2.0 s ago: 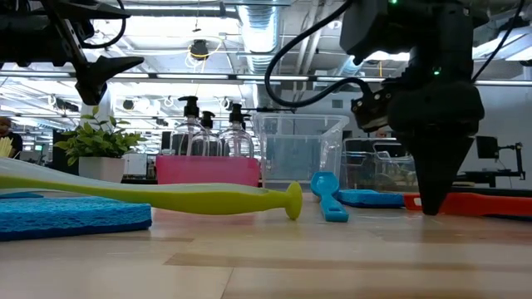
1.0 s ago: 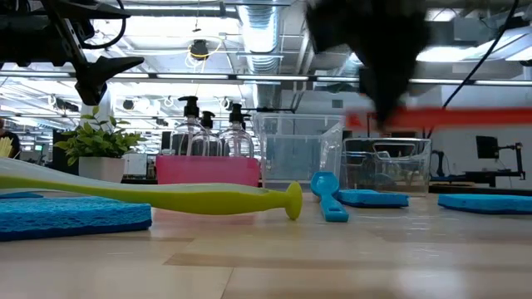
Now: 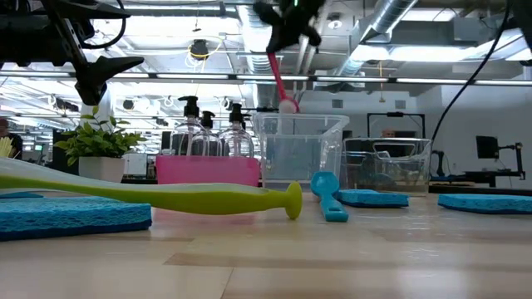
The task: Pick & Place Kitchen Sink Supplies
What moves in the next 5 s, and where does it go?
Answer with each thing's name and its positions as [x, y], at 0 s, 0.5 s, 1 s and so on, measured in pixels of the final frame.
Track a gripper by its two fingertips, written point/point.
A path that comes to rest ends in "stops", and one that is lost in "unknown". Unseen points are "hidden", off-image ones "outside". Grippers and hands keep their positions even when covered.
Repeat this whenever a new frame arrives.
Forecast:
red dish brush: [283, 85] [302, 163] [306, 181] stops
blue dish brush: [329, 197] [329, 197] [329, 197] [329, 197] [329, 197] [329, 197] [329, 197] [329, 197] [323, 198] [324, 186] [341, 155]
left gripper: [144, 59]/[131, 15] [144, 59]/[131, 15] [142, 56]/[128, 11] [140, 51]/[123, 3] [141, 47]/[117, 7] [143, 73]/[121, 47] [139, 78]/[111, 51] stops
right gripper: [269, 53]/[274, 51] [274, 94]/[278, 91] [268, 84]/[274, 83] [261, 56]/[269, 60] [278, 35]/[288, 42] [281, 76]/[298, 81] [290, 140]/[308, 142] [296, 177]/[329, 176] [300, 203]/[332, 202] [313, 202]/[344, 200] [342, 161]/[373, 158]

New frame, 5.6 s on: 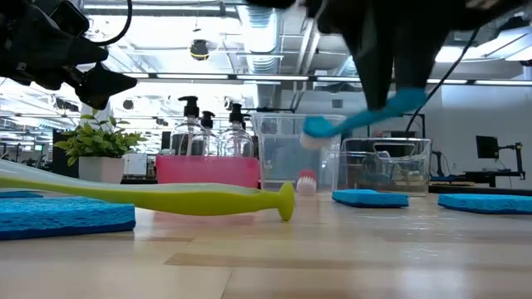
blue dish brush: [361, 118] [303, 86] [243, 37] hidden hidden hidden hidden hidden hidden hidden hidden
clear pump bottle: [190, 145] [190, 145] [190, 145] [188, 149] [187, 154] [186, 158] stops
left gripper: [138, 81]/[109, 54] [138, 81]/[109, 54] [138, 81]/[109, 54] [137, 81]/[108, 54] [136, 81]/[106, 53] [136, 81]/[105, 53] [139, 88]/[119, 61] [143, 95]/[134, 68] [148, 100]/[149, 75] [154, 94]/[158, 70] [152, 59]/[141, 17]
right gripper: [376, 111]/[409, 106] [307, 84]/[333, 83] [238, 41]/[258, 47] [256, 47]/[270, 51] [274, 53]/[282, 55] [292, 60]/[294, 59] [290, 57]/[294, 57] [289, 53]/[293, 55] [288, 51]/[293, 53] outside [284, 32]/[289, 36]

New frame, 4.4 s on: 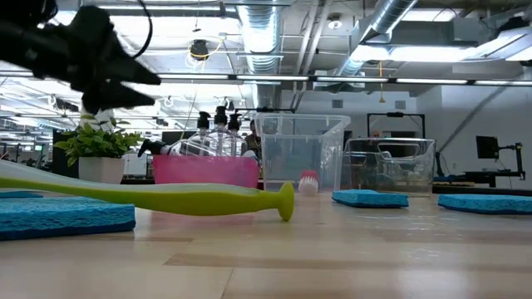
left gripper: [155, 102]/[161, 81] [152, 63]/[143, 22] [181, 80]/[188, 58] [207, 114]/[224, 98] [225, 148]/[249, 136] [225, 149]/[249, 139] [234, 148]/[256, 135] [236, 156]/[259, 149] [234, 156]/[254, 149] [239, 156]/[254, 151] [245, 159]/[259, 156]
right gripper: outside [282, 36]/[287, 40] [341, 37]/[348, 40] [376, 32]/[383, 35] [398, 17]/[402, 20] stops

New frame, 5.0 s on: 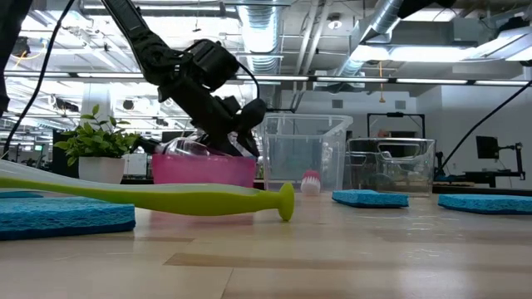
left gripper: [245, 159]/[259, 156] [247, 160]/[258, 158] [249, 138]/[253, 135] [239, 149]/[247, 146] [234, 157]/[250, 158] [232, 158]/[250, 160] [230, 160]/[247, 162] [230, 163]/[242, 165] [233, 164]/[240, 165] stops

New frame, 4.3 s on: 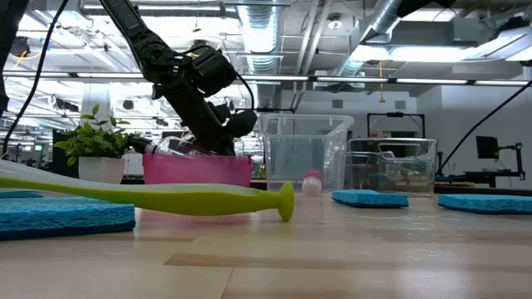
left gripper: [234, 164]/[239, 165] [235, 165]/[240, 165] [236, 165]/[241, 165] [238, 164]/[243, 164] [243, 160]/[247, 160] [238, 148]/[241, 146] [236, 145]/[240, 143] [237, 154]/[249, 151] [240, 159]/[256, 160] [241, 159]/[256, 160] [238, 158]/[251, 158]

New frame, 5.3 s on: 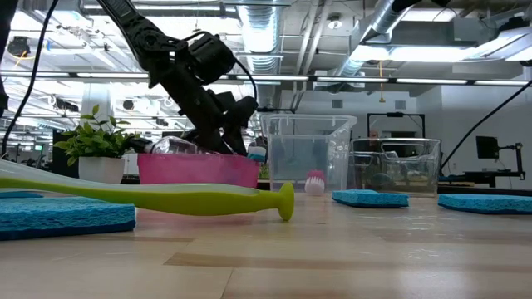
blue dish brush: [242, 164] [244, 164] [245, 164] [244, 156] [242, 143] [242, 139] [243, 136] [243, 128] [247, 86] [261, 57] [281, 111]
left gripper: [237, 158]/[249, 157] [241, 159]/[250, 157] [245, 160]/[251, 158] [247, 152]/[252, 149] [249, 139]/[254, 135] [244, 136]/[249, 132] [244, 132]/[248, 129] [244, 122]/[248, 119] [244, 82]/[248, 78] [256, 54]/[260, 51] [271, 71]/[276, 65]

